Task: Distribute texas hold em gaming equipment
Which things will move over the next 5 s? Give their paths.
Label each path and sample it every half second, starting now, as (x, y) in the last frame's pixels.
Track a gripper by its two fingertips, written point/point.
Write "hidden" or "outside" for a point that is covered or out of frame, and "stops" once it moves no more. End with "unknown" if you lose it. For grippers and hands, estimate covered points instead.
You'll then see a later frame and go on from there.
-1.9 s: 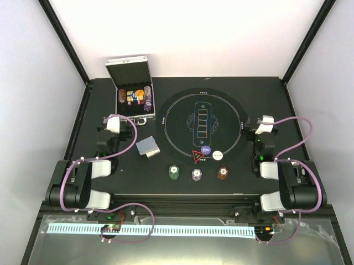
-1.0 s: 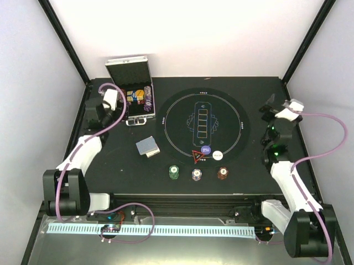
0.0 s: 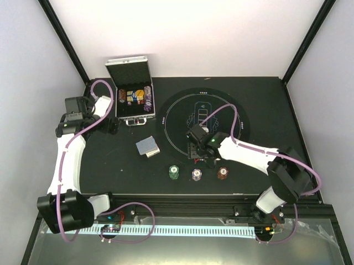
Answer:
red triangular all-in marker: (197, 156) hidden hidden hidden hidden hidden (177, 138) hidden hidden hidden (168, 129)
right gripper: (192, 156)/(200, 157) (192, 160)/(201, 161) (192, 157)/(201, 158) (192, 156)/(200, 157) (191, 156)/(200, 156) (181, 147)/(189, 146) (170, 135)/(178, 133) (174, 140)/(181, 137) (177, 145)/(185, 142) (169, 136)/(176, 134) (174, 137)/(182, 135)

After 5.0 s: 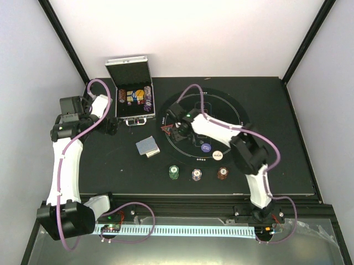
blue small blind button: (206, 147) hidden hidden hidden hidden (205, 104) stops
white dealer button: (217, 155) (217, 155) (217, 155) (217, 155) (217, 155) (217, 155) (217, 155) hidden hidden hidden (223, 150)
left gripper: (116, 119)/(119, 124) (116, 119)/(120, 124) (117, 118)/(121, 123) (117, 118)/(121, 123) (117, 117)/(121, 122) (117, 117)/(121, 122) (116, 118)/(120, 123) (119, 120)/(123, 125) (124, 127)/(126, 131) (133, 133)/(135, 141) (142, 138)/(143, 151)
right gripper: (174, 137)/(183, 135) (201, 153)/(211, 151) (202, 151)/(210, 149) (201, 141)/(210, 140) (200, 110)/(209, 110) (200, 103)/(209, 103) (204, 137)/(214, 136) (210, 153)/(220, 152) (214, 155)/(223, 154) (213, 149)/(219, 150) (208, 143)/(212, 147)

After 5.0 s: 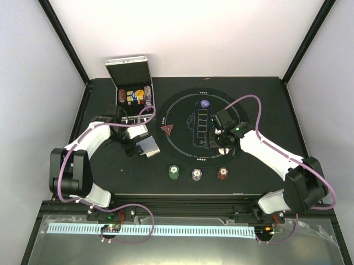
deck of blue-backed cards: (147, 145) (147, 145) (147, 145) (147, 145) (147, 145) (147, 145) (147, 145) (147, 144) (148, 144) (147, 143) (154, 143)
left gripper: (143, 139)/(143, 151) (145, 139)/(146, 152) (147, 140)/(148, 152) (148, 140)/(148, 152) (148, 141)/(149, 151) (149, 142)/(149, 149) (149, 142)/(149, 149) (149, 142)/(149, 148) (149, 142)/(149, 147) (148, 141)/(148, 146) (154, 141)/(154, 146)
right gripper: (208, 142)/(212, 146) (202, 144)/(206, 148) (202, 145)/(206, 149) (201, 145)/(205, 149) (201, 145)/(205, 149) (200, 145)/(204, 149) (199, 144)/(203, 149) (198, 144)/(202, 149) (197, 143)/(201, 148) (194, 143)/(198, 148) (181, 142)/(185, 146)

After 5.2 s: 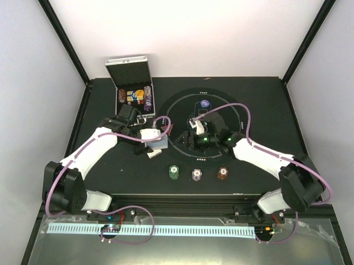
deck of blue-backed cards: (157, 142) (161, 146) (160, 147) (160, 148) (159, 149) (159, 150) (159, 149) (158, 149) (158, 150) (157, 150) (154, 149)
left gripper: (157, 141)/(157, 146) (161, 144)/(161, 149) (160, 146)/(160, 150) (160, 146)/(160, 151) (160, 147)/(160, 152) (159, 148)/(159, 153) (159, 148)/(159, 153) (159, 148)/(159, 153) (158, 148)/(158, 153) (158, 148)/(158, 153) (155, 148)/(155, 153)
right gripper: (175, 141)/(178, 145) (167, 143)/(169, 147) (164, 144)/(166, 148) (163, 145)/(166, 149) (163, 146)/(165, 150) (163, 147)/(165, 150) (163, 147)/(165, 150) (162, 147)/(164, 150) (162, 148)/(164, 151) (162, 147)/(164, 151) (165, 143)/(167, 147)

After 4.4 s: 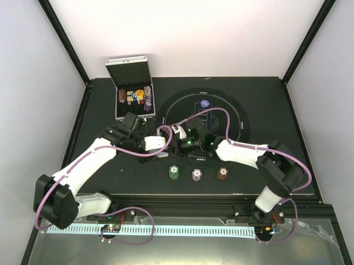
deck of blue-backed cards: (158, 150) (154, 149) (151, 149) (144, 145) (141, 145) (138, 145) (136, 146) (135, 146) stops
left gripper: (158, 149)/(158, 153) (155, 148)/(155, 153) (152, 147)/(152, 152) (145, 144)/(145, 149) (141, 144)/(142, 149) (139, 144)/(139, 149) (137, 144)/(137, 149) (136, 144)/(136, 149) stops
right gripper: (162, 148)/(164, 151) (165, 144)/(167, 147) (168, 139)/(170, 143) (167, 161)/(174, 166) (167, 169)/(176, 171) (168, 171)/(177, 170) (170, 173)/(177, 169) (170, 171)/(178, 167) (171, 154)/(178, 151) (171, 141)/(178, 138) (170, 140)/(177, 136)

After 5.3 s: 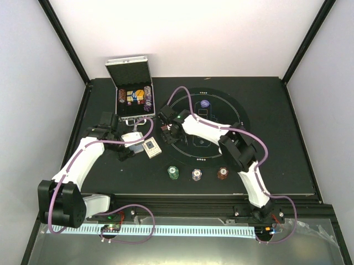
green poker chip: (172, 170) (172, 170) hidden hidden hidden hidden hidden hidden hidden (198, 110) (198, 110)
right gripper: (168, 140)/(177, 135) (167, 169)/(176, 164) (168, 175)/(176, 169) (169, 173)/(176, 169) (169, 171)/(176, 166) (182, 136)/(189, 133) (194, 112)/(202, 110) (194, 110)/(202, 109) (197, 110)/(207, 109) (192, 157)/(202, 154) (192, 175)/(201, 171)

